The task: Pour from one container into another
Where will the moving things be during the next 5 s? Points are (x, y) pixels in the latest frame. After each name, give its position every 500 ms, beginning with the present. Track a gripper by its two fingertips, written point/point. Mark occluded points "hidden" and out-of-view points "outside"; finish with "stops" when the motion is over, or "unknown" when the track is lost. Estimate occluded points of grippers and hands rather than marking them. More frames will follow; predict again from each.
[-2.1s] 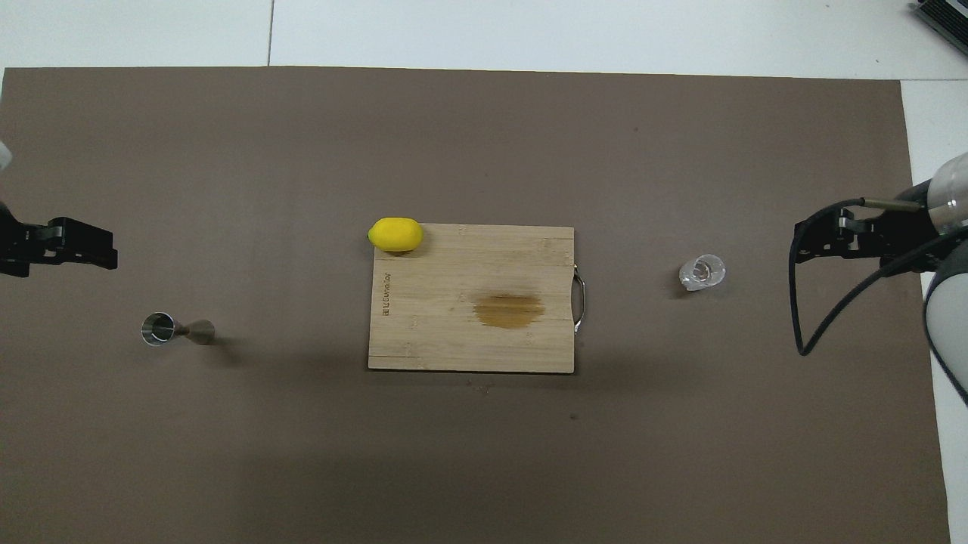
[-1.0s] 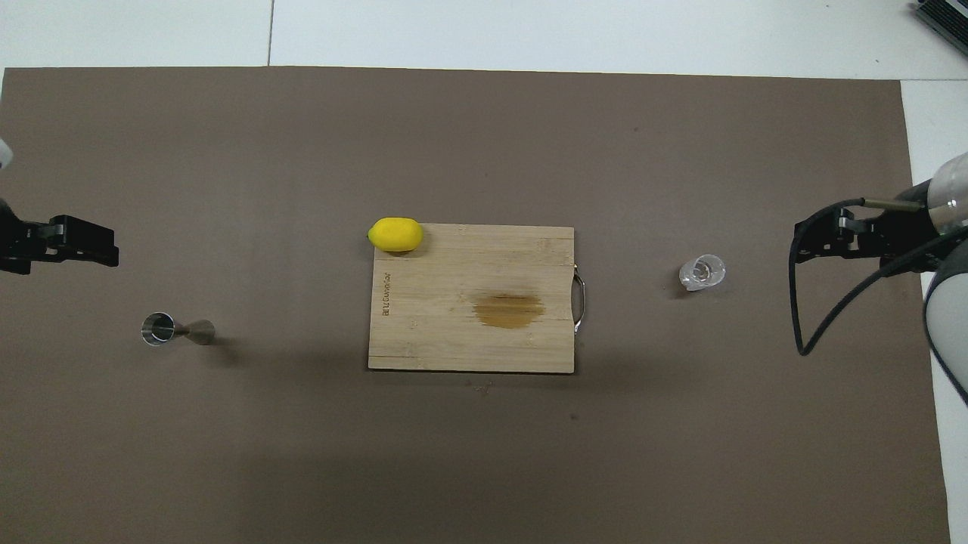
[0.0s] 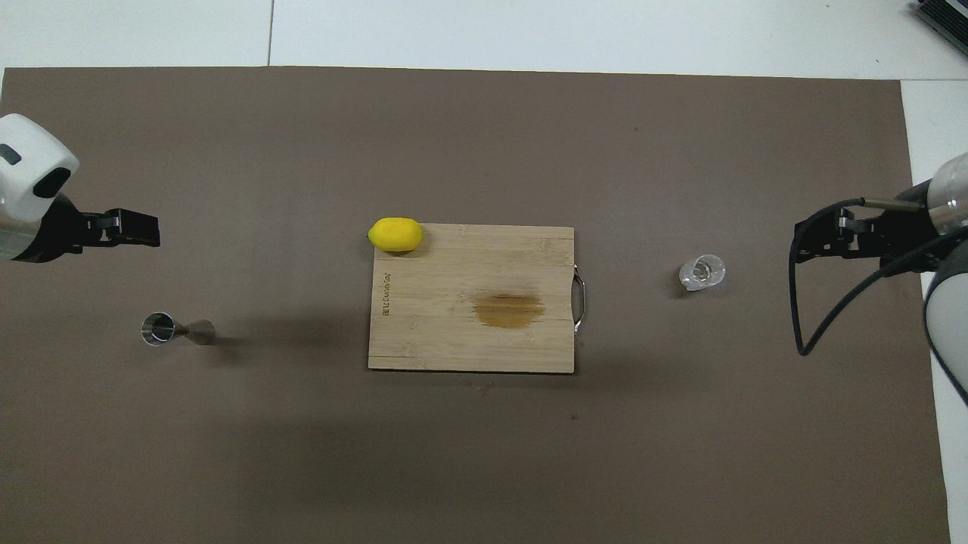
robot's left gripper: (186, 233)/(121, 242) (221, 232)/(161, 242) (230, 247)/(171, 256) (248, 268)/(187, 274) (213, 265)/(156, 272) (147, 284)/(109, 277) (117, 316)/(112, 302) (115, 328)/(126, 293) (150, 352)/(164, 304) (155, 340)/(157, 285) (154, 348)/(157, 290)
robot's right gripper: (877, 267)/(795, 255) (877, 267)/(795, 255) (877, 267)/(795, 255) (877, 267)/(795, 255) (876, 259)/(796, 247) (874, 258)/(798, 246) (873, 257)/(797, 236) (850, 257)/(788, 215) (812, 261)/(776, 207) (785, 274)/(775, 219) (766, 292)/(767, 240)

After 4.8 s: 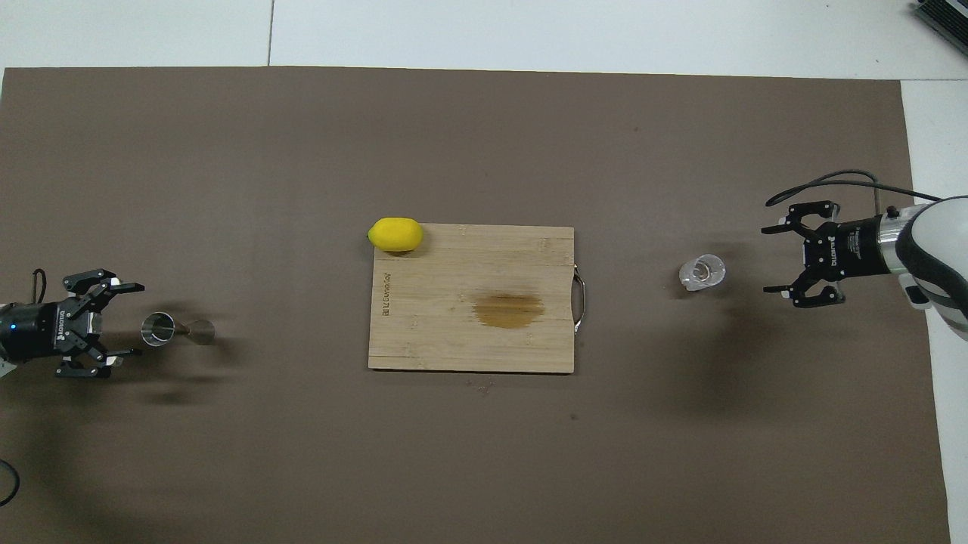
robot's left gripper: (155, 345)/(157, 288) (161, 351)/(162, 293) (179, 357)/(182, 300) (179, 356)/(182, 300) (181, 348)/(183, 307) (172, 342)/(172, 305) (171, 340)/(172, 306) (174, 338)/(174, 307) (170, 346)/(171, 297) (178, 344)/(179, 298) (181, 336)/(182, 305)
robot's right gripper: (769, 284)/(767, 231) (752, 300)/(756, 250) (734, 305)/(743, 256) (709, 303)/(721, 255) (696, 294)/(711, 248) (692, 292)/(706, 248) (691, 288)/(703, 251) (691, 282)/(699, 256) (694, 278)/(703, 251) (698, 282)/(706, 255) (703, 288)/(709, 260)

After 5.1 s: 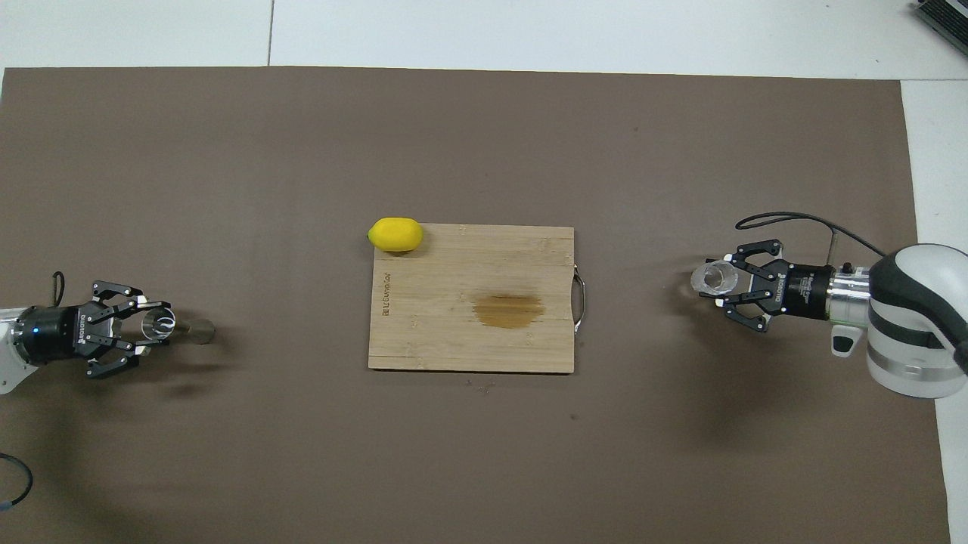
metal jigger: (177, 326) (185, 324) (221, 314) (293, 304) (372, 300) (459, 304) (499, 306) (501, 303) (513, 299) stops
small clear glass: (714, 278) (737, 274) (758, 264) (759, 263) (758, 261) stops
robot's left gripper: (182, 336)/(182, 305) (186, 333)/(189, 302) (236, 320)/(239, 288) (317, 310)/(319, 278) (393, 307)/(389, 275) (470, 309)/(462, 279) (515, 315)/(504, 284) (520, 305)/(507, 275) (529, 305)/(516, 276) (529, 307)/(516, 276) (501, 325)/(480, 272)
robot's right gripper: (704, 290)/(709, 262) (727, 288)/(730, 258) (748, 278)/(749, 247) (747, 278)/(749, 247) (746, 277)/(748, 246) (747, 276)/(748, 245) stops

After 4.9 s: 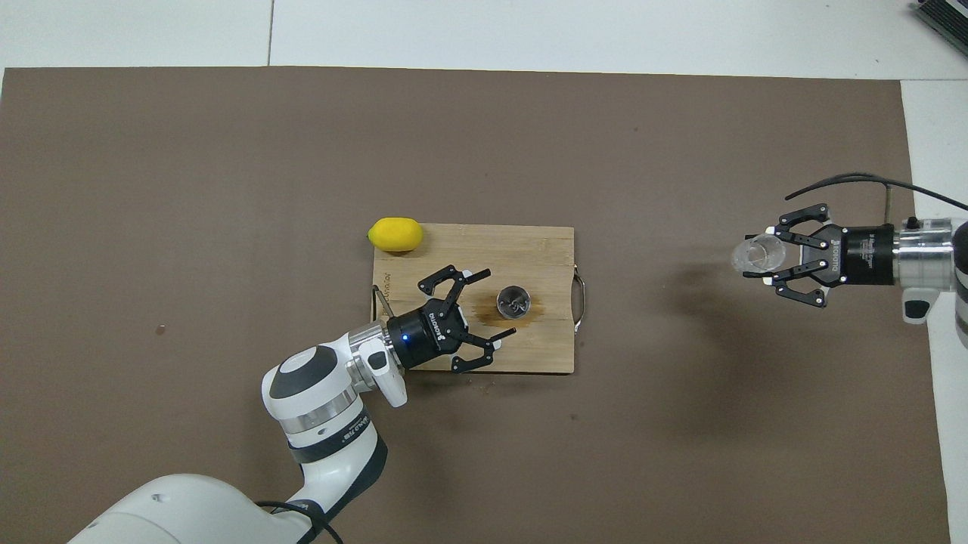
small clear glass: (758, 254) (731, 256) (645, 266) (593, 272) (545, 275) (537, 265) (535, 269) (532, 279) hidden hidden hidden
robot's left gripper: (507, 325)/(485, 273) (426, 335)/(409, 281) (327, 359)/(320, 304) (199, 360)/(204, 302) (93, 338)/(107, 274) (39, 340)/(48, 274) (11, 343)/outside (44, 326)/(4, 291) (70, 311)/(13, 301) (50, 307)/outside (100, 276)/(22, 276)
robot's right gripper: (745, 270)/(747, 238) (714, 277)/(713, 244) (641, 286)/(636, 253) (600, 299)/(591, 267) (561, 290)/(548, 259) (555, 280)/(546, 249) (555, 284)/(548, 253) (558, 288)/(550, 257) (556, 292)/(546, 261) (559, 296)/(548, 265) (561, 299)/(549, 269)

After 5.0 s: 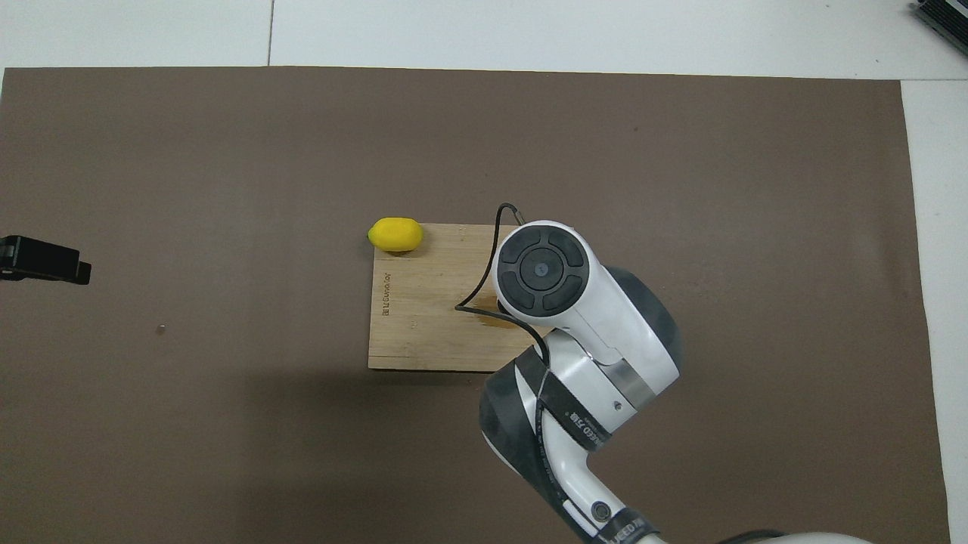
small clear glass: hidden hidden hidden hidden (551, 264) (587, 243) (638, 235) (706, 243) (729, 250) (738, 257) (735, 267)
robot's left gripper: (101, 275)/(23, 275) (114, 265)/(38, 264) stops
robot's right gripper: (560, 299)/(549, 269) (561, 299)/(548, 269) (560, 295)/(547, 265) (550, 296)/(542, 265) (560, 283)/(559, 250) (593, 264)/(598, 232) (632, 252)/(640, 222) (694, 257)/(703, 229) (718, 262)/(731, 236) (725, 266)/(740, 242) (723, 275)/(738, 251)

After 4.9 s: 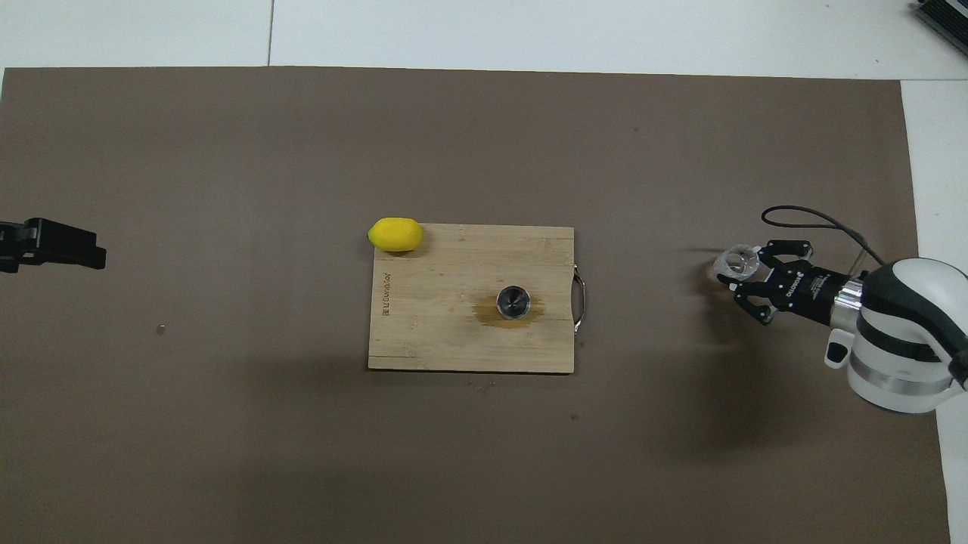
robot's right gripper: (723, 273)/(738, 249) (724, 281)/(738, 258) (725, 291)/(748, 255) (726, 298)/(754, 256) (738, 300)/(767, 257) (754, 310)/(780, 265) (769, 334)/(783, 284) (825, 356)/(806, 303) (835, 342)/(783, 311) (866, 299)/(793, 280) (883, 243)/(799, 231)

